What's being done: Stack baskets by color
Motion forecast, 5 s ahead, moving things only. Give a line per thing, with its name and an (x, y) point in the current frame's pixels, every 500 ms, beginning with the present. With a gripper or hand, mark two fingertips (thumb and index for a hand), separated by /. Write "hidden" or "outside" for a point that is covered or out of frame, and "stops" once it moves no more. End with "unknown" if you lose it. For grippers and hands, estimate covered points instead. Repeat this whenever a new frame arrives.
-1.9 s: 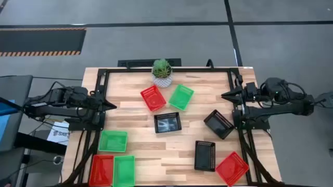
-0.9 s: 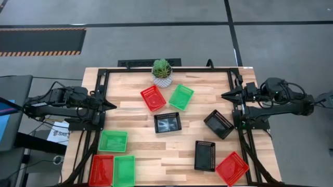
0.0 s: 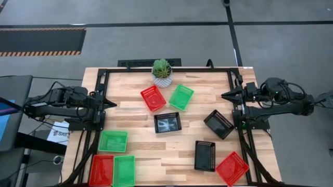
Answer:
robot's left gripper: (117, 106)/(117, 106) (117, 103)/(117, 103) (117, 102)/(117, 102) (117, 102)/(117, 102) (117, 101)/(117, 101) (117, 99)/(117, 99) (119, 93)/(119, 94) (118, 79)/(118, 83) (120, 77)/(119, 80) (122, 87)/(124, 91) (120, 91)/(123, 94)
robot's right gripper: (221, 97)/(221, 95) (221, 97)/(221, 95) (221, 97)/(221, 94) (221, 96)/(221, 94) (221, 96)/(221, 94) (221, 96)/(221, 94) (221, 92)/(220, 90) (223, 87)/(222, 81) (218, 81)/(218, 73) (214, 86)/(219, 81) (212, 100)/(218, 95)

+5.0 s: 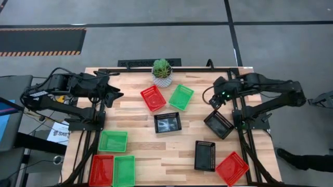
red plastic basket: (232, 168) (232, 168) (232, 168) (232, 168) (232, 168) (232, 168) (232, 171) (221, 162) (191, 132) (161, 102) (154, 97)
robot's left gripper: (120, 91)/(123, 94) (122, 92)/(124, 96) (133, 98)/(135, 103) (142, 109)/(145, 114) (140, 119)/(141, 123) (132, 113)/(132, 118) (131, 113)/(132, 117) (130, 113)/(131, 118) (118, 100)/(117, 103) (116, 98)/(115, 101) (116, 98)/(115, 101)
robot's right gripper: (212, 100)/(218, 95) (214, 113)/(220, 107) (218, 125)/(224, 120) (222, 134)/(227, 129) (229, 151)/(231, 143) (227, 162)/(225, 154) (226, 165)/(224, 159) (235, 159)/(235, 159) (191, 104)/(191, 104) (161, 93)/(161, 93) (159, 94)/(159, 94)

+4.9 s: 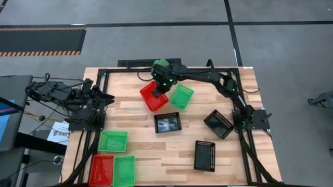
red plastic basket: (101, 170) (101, 170) (101, 170) (101, 170) (101, 170) (101, 170) (101, 171) (104, 168) (108, 163) (120, 154) (138, 141)
human hand on the left: outside outside outside outside outside (303, 90)/(308, 99) (276, 28)/(276, 32) outside outside outside outside
robot's left gripper: (116, 98)/(115, 101) (116, 98)/(115, 102) (113, 116)/(115, 120) (104, 151)/(105, 157) (102, 155)/(102, 162) (103, 153)/(103, 159) (100, 157)/(100, 158) (98, 158)/(98, 158) (93, 158)/(93, 158) (122, 129)/(122, 129) (140, 120)/(140, 120)
robot's right gripper: (159, 94)/(159, 94) (159, 95)/(161, 94) (161, 94)/(165, 89) (178, 97)/(181, 91) (180, 101)/(183, 95) (181, 102)/(183, 96) (181, 103)/(183, 97) (181, 103)/(183, 97) (181, 103)/(183, 97) (181, 107)/(183, 101) (175, 114)/(178, 106)

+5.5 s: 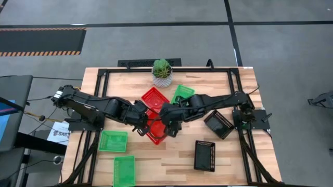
red plastic basket: (156, 128) (157, 127) (159, 125) (163, 122) (156, 104) (151, 93) (156, 94) (160, 93) (157, 94) (156, 98) (156, 100)
robot's left gripper: (142, 119)/(142, 119) (143, 118)/(143, 118) (145, 118)/(145, 118) (147, 118)/(148, 118) (129, 102)/(135, 109) (117, 93)/(122, 99) (116, 92)/(121, 97) (113, 87)/(117, 93) stops
robot's right gripper: (166, 122)/(170, 114) (165, 122)/(168, 114) (167, 120)/(170, 113) (170, 116)/(170, 116) (162, 99)/(162, 99) (158, 91)/(158, 91) (160, 90)/(160, 90) (169, 93)/(169, 93) (164, 93)/(164, 93) (163, 96)/(164, 95) (166, 91)/(169, 88)

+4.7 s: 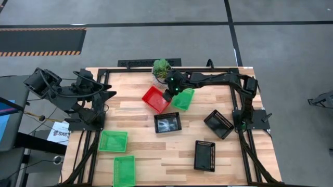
green plastic basket: (113, 141) (113, 141) (113, 141) (113, 141) (113, 141) (122, 126) (131, 110) (139, 94) (142, 91) (147, 91) (152, 89)
robot's left gripper: (112, 87)/(116, 92) (111, 89)/(115, 95) (110, 118)/(113, 126) (110, 127)/(111, 136) (114, 127)/(115, 136) (115, 128)/(115, 128) (121, 120)/(121, 120) (131, 92)/(131, 92) (134, 88)/(134, 88) (140, 89)/(140, 89) (142, 90)/(142, 90)
robot's right gripper: (163, 96)/(164, 94) (170, 97)/(173, 93) (152, 123)/(154, 119) (143, 126)/(145, 121) (148, 130)/(150, 125) (152, 133)/(153, 128) (159, 120)/(161, 116) (160, 105)/(167, 100) (153, 95)/(160, 90) (154, 91)/(161, 86) (160, 88)/(160, 88)

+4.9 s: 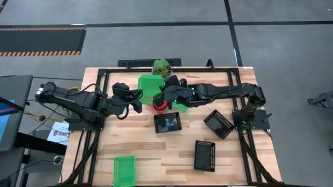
green plastic basket: (151, 90) (159, 83) (173, 78) (185, 88) (184, 92) (184, 96) (184, 98) stops
robot's left gripper: (142, 90)/(142, 90) (138, 86)/(144, 92) (124, 77)/(129, 84) (120, 76)/(124, 83) (120, 76)/(124, 83) (120, 76)/(124, 83) (120, 77)/(124, 84) (113, 108)/(117, 116) (108, 134)/(113, 141) (103, 154)/(109, 158) (108, 163)/(115, 167)
robot's right gripper: (159, 89)/(160, 89) (163, 82)/(163, 82) (183, 73)/(183, 73) (190, 90)/(190, 90) (188, 96)/(189, 96) (191, 97)/(192, 98) (189, 95)/(194, 97) (187, 94)/(193, 94) (178, 123)/(182, 120) (168, 142)/(172, 139) (166, 147)/(169, 145)

